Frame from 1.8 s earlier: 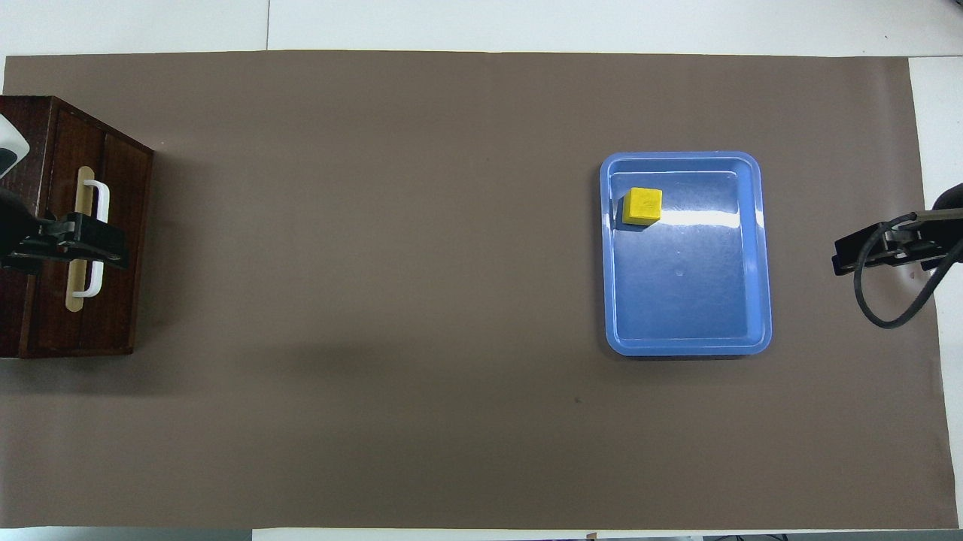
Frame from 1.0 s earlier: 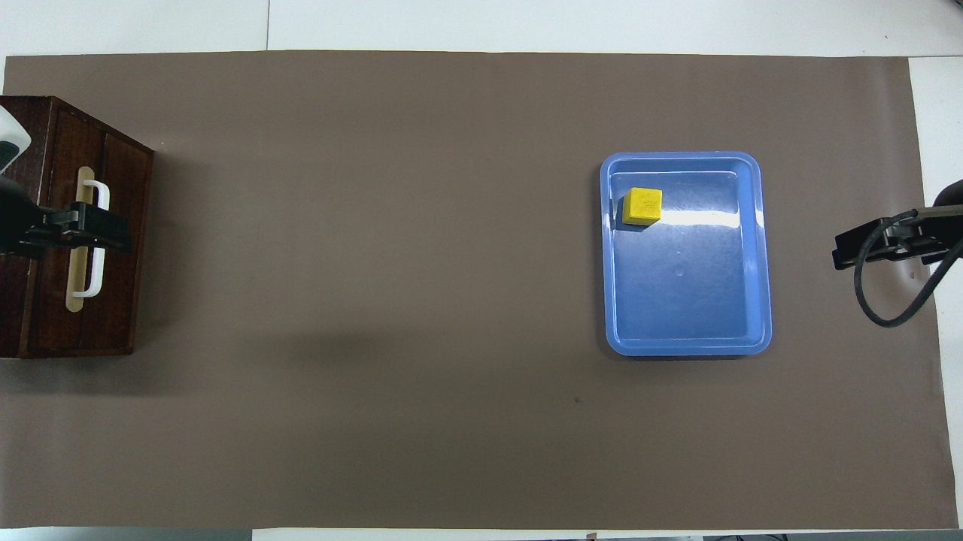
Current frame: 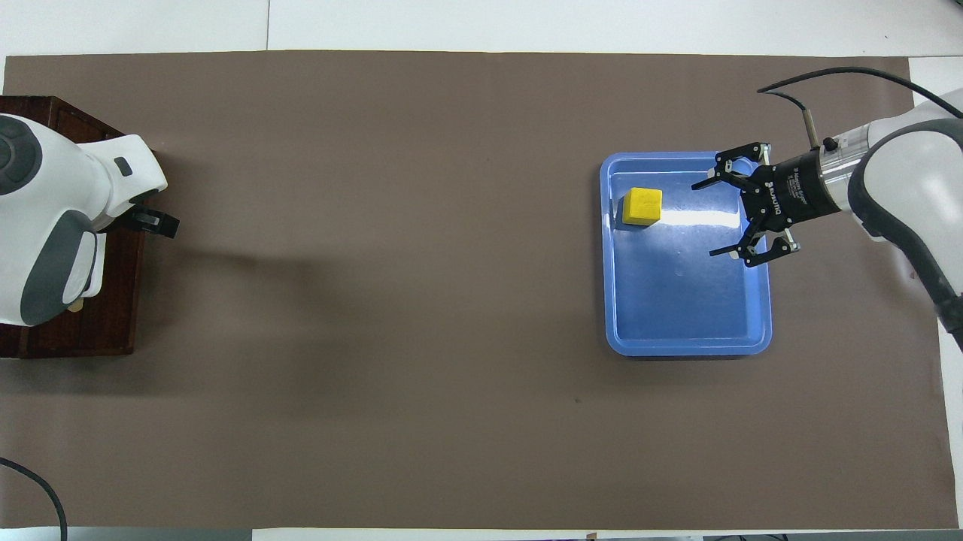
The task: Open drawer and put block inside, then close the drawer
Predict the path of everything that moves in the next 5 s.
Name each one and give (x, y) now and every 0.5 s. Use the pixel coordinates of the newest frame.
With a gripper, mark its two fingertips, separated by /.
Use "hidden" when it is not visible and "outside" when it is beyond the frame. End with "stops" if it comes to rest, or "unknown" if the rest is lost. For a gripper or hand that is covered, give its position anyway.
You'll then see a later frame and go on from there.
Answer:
yellow block: (643, 206) (643, 206) (643, 206) (643, 206) (643, 206) (643, 206) (643, 208) (628, 191) (573, 177) (500, 186) (459, 198)
wooden drawer with white handle: (72, 234) (72, 234) (79, 234) (112, 233) stops
robot's left gripper: (159, 223)/(92, 204) (153, 227)/(87, 208) (185, 229)/(122, 212) (274, 232)/(213, 217) (270, 226)/(207, 213) (294, 204)/(225, 210) (330, 192)/(281, 237) (345, 185)/(314, 244) (338, 174)/(325, 239) (359, 157)/(359, 222) (446, 174)/(461, 233)
robot's right gripper: (711, 250)/(694, 190) (680, 243)/(670, 189) (674, 235)/(668, 183) (669, 236)/(663, 185) (656, 231)/(652, 180) (655, 235)/(650, 184) (649, 226)/(646, 196) (648, 214)/(644, 184) (553, 192)/(549, 156) (489, 208)/(485, 171) (467, 217)/(464, 181)

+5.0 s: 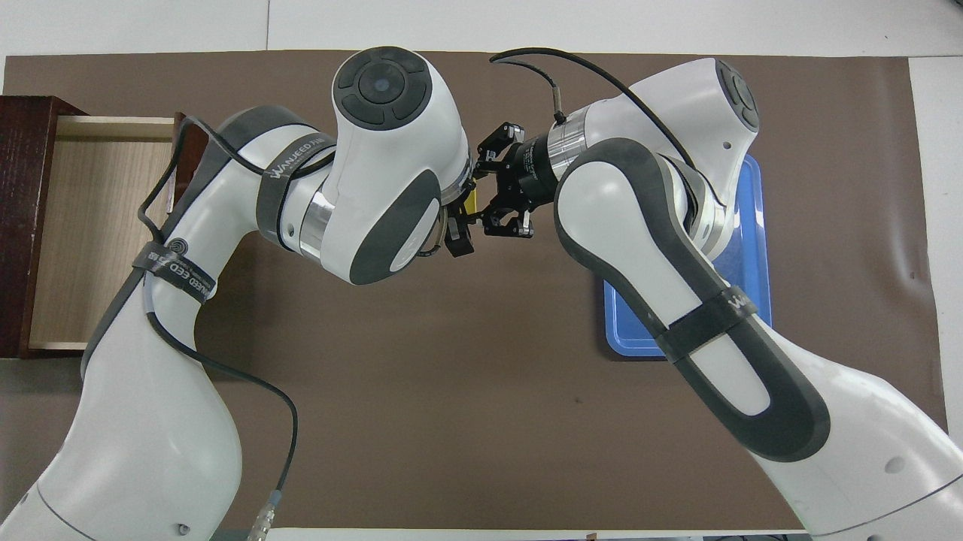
yellow block: (459, 198) (457, 197) (458, 198) (451, 197) (347, 182) (195, 187) (103, 214) (125, 245) (141, 247) (141, 249) hidden
wooden drawer with white handle: (119, 233) (119, 233) (119, 233) (119, 233) (119, 233) (119, 233) (119, 233) (119, 233) (119, 233) (119, 233) (99, 233)
robot's left gripper: (445, 174)/(460, 233) (436, 170)/(452, 229) (441, 185)/(449, 221) (440, 185)/(446, 221) (340, 165)/(343, 203) (107, 151)/(103, 192) (97, 206)/(97, 243) (125, 224)/(126, 261) (125, 170)/(131, 239) (221, 196)/(227, 258) (158, 189)/(161, 250)
robot's right gripper: (468, 217)/(465, 181) (465, 218)/(462, 181) (467, 217)/(464, 180) (467, 218)/(465, 177) (474, 224)/(473, 161) (572, 203)/(561, 137) (732, 233)/(679, 186) (893, 226)/(811, 221) (940, 231)/(850, 239) (924, 246)/(838, 251) (922, 253)/(838, 255)

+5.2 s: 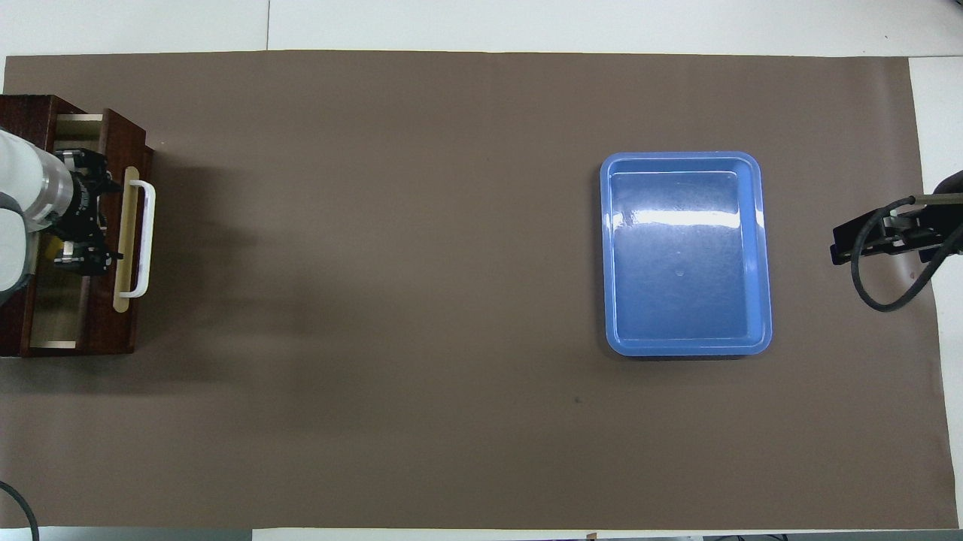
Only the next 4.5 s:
robot's left gripper: (113, 189)/(114, 251) (70, 195)/(67, 257) (62, 195)/(58, 258) (84, 190)/(54, 252) (140, 246)/(67, 272) (135, 265)/(59, 269) (150, 265)/(74, 265) (136, 263)/(59, 263) (134, 267)/(56, 267) (125, 264)/(47, 265)

